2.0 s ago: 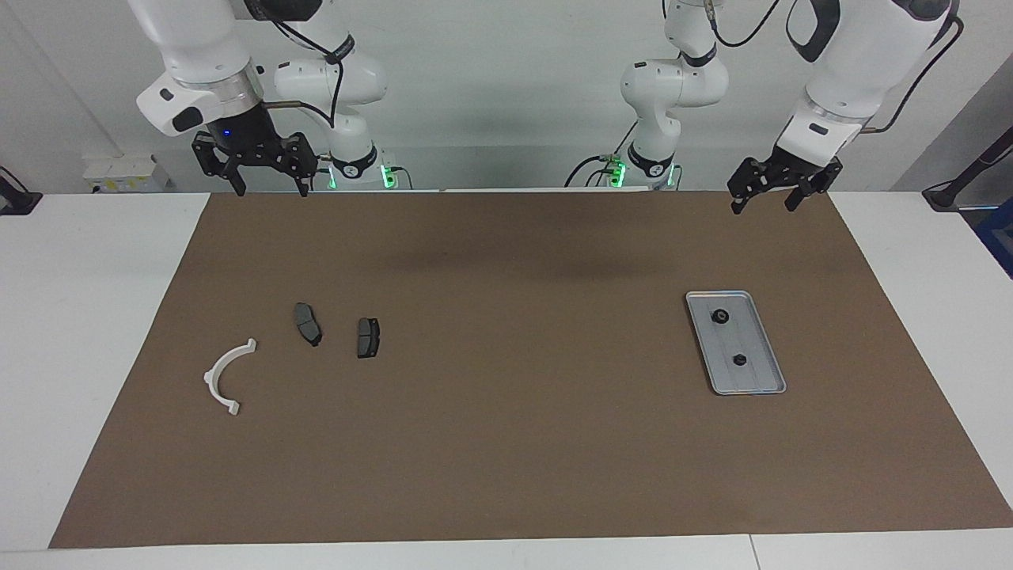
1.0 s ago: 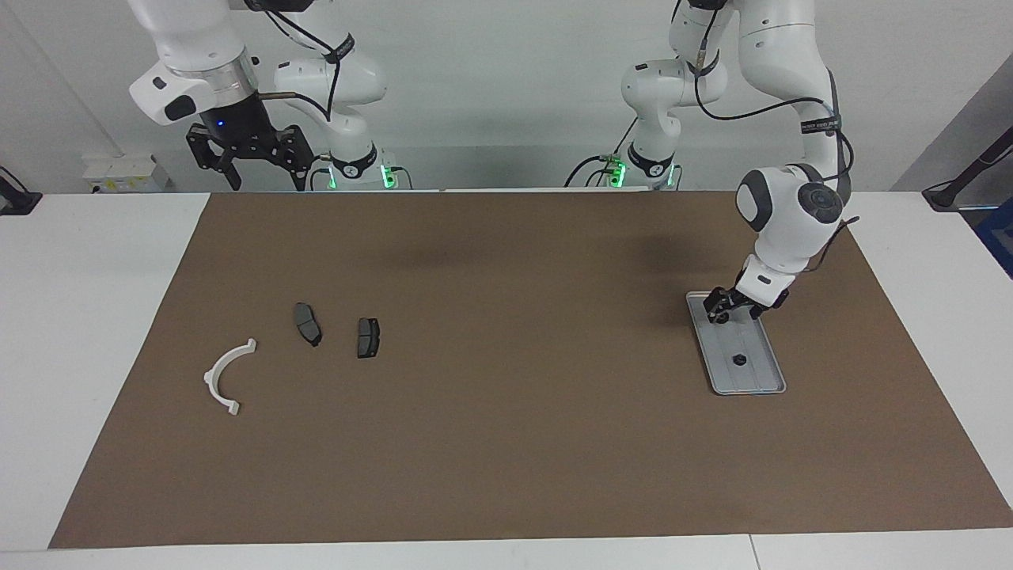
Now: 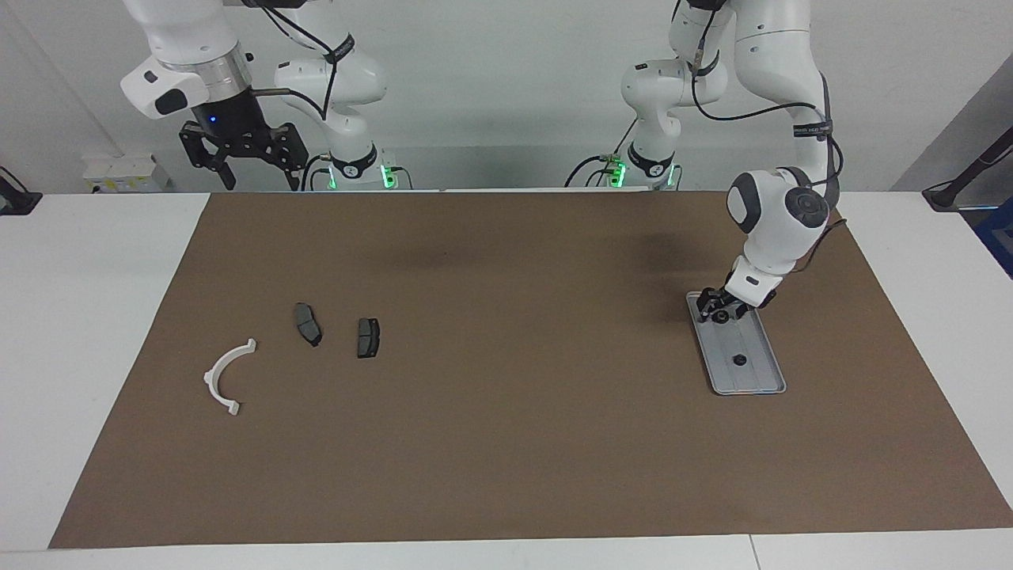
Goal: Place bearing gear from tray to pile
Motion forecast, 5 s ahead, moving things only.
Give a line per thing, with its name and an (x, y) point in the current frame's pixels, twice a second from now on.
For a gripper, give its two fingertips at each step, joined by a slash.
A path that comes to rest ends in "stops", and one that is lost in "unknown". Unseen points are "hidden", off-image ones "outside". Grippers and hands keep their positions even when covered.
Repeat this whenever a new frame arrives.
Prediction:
larger black bearing gear: (720, 317) (706, 314) (627, 299) (571, 313) (552, 329) (545, 327) stops
robot's left gripper: (705, 320)/(738, 317) (716, 320)/(730, 318) (648, 306)/(663, 301) (557, 317)/(571, 311) (552, 336)/(565, 329) (539, 332)/(552, 325) (538, 333)/(550, 326) (534, 338)/(565, 320) (724, 334)/(764, 320) (753, 339)/(793, 331) (741, 355)/(780, 347)
robot's right gripper: (234, 186)/(293, 187) (231, 184)/(290, 186) (237, 202)/(296, 203) (261, 265)/(314, 266) (339, 300)/(386, 309) (399, 314)/(443, 325) (368, 327)/(414, 336) (358, 331)/(404, 339) (427, 320)/(468, 333) (516, 306)/(554, 323) (529, 319)/(566, 336)

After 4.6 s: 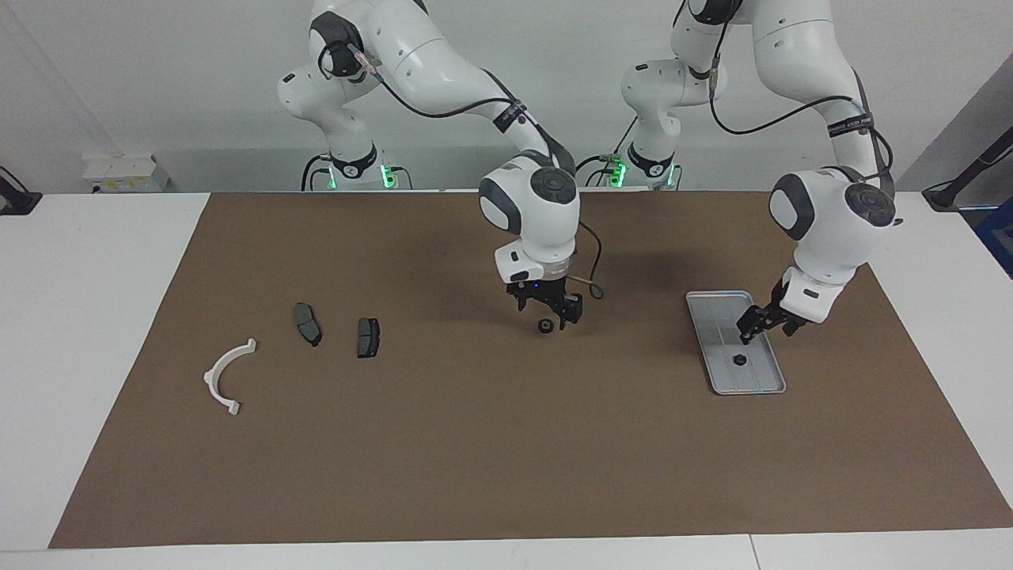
larger black bearing gear: (544, 326) (544, 326) (544, 326) (545, 326) (537, 327) (468, 327) (344, 328) (292, 384) (289, 411) stops
smaller black bearing gear: (739, 359) (739, 359) (739, 359) (739, 359) (737, 358) (713, 346) (631, 321) (562, 331) (544, 332) (531, 324) (532, 323)
robot's left gripper: (747, 343)/(787, 334) (739, 357)/(778, 349) (735, 360)/(769, 352) (727, 361)/(762, 354) (737, 362)/(748, 360) (742, 347)/(752, 345) (591, 314)/(602, 309) (549, 333)/(558, 328) (543, 337)/(551, 332) (529, 329)/(537, 325) (520, 329)/(536, 321)
robot's right gripper: (524, 311)/(562, 328) (532, 318)/(569, 335) (530, 321)/(564, 337) (536, 325)/(559, 336) (539, 328)/(552, 334) (466, 328)/(483, 333) (313, 332)/(334, 331) (277, 387)/(296, 386) (280, 414)/(298, 413) (271, 411)/(309, 407) (281, 338)/(335, 332)

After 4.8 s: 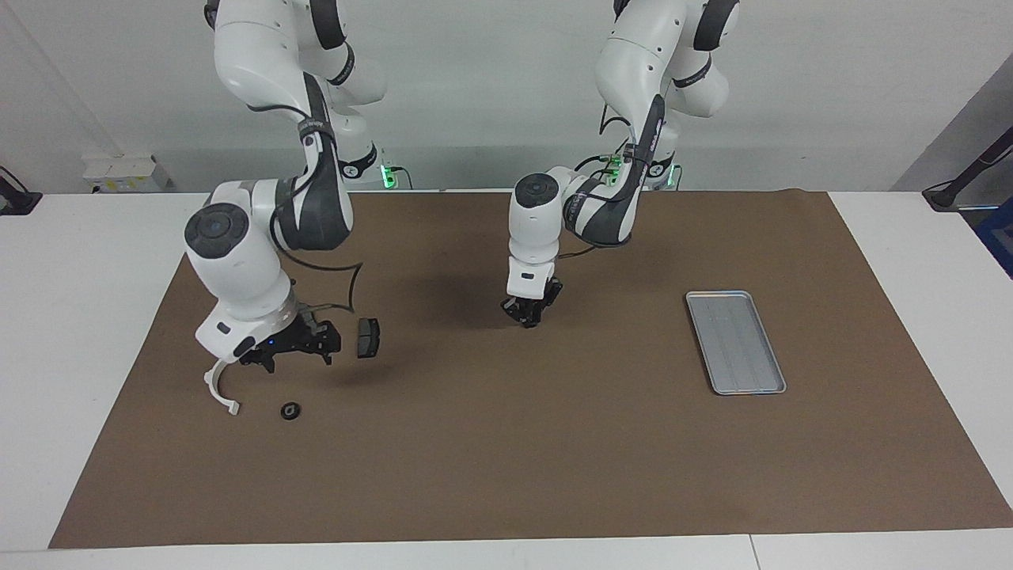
smaller black bearing gear: (532, 323) (532, 323) (532, 323) (532, 323) (532, 323) (532, 323) (531, 323) (531, 323) (460, 332) (362, 370) (336, 406)
robot's left gripper: (525, 327)/(533, 322) (512, 332)/(548, 314) (666, 313)/(711, 293) (808, 262)/(859, 252) (785, 217)/(836, 209) (762, 217)/(813, 212) (756, 217)/(807, 212) stops
robot's right gripper: (274, 368)/(326, 361) (309, 315)/(364, 311) (392, 287)/(442, 295) (488, 284)/(529, 301) (517, 308)/(553, 326) (517, 317)/(551, 334) (522, 321)/(545, 332) (527, 324)/(535, 328) (466, 328)/(477, 332) (338, 368)/(351, 368) (330, 413)/(342, 413)

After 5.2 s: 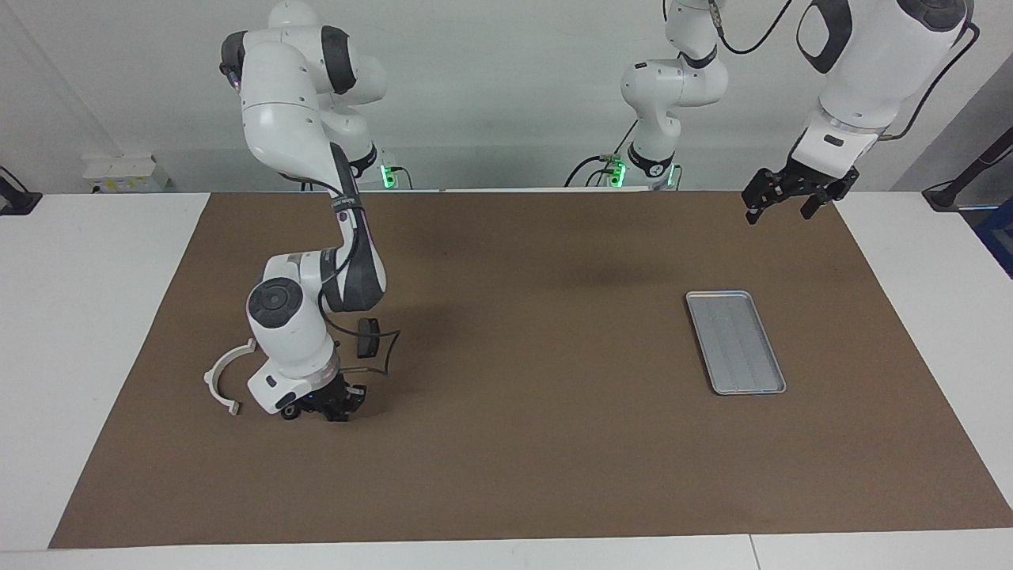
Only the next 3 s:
robot's right gripper: (332, 418)/(344, 418) (321, 415)/(356, 414) (282, 393)/(333, 394) (255, 341)/(310, 344) (231, 180)/(289, 183) (238, 165)/(295, 168) (240, 166)/(297, 170)

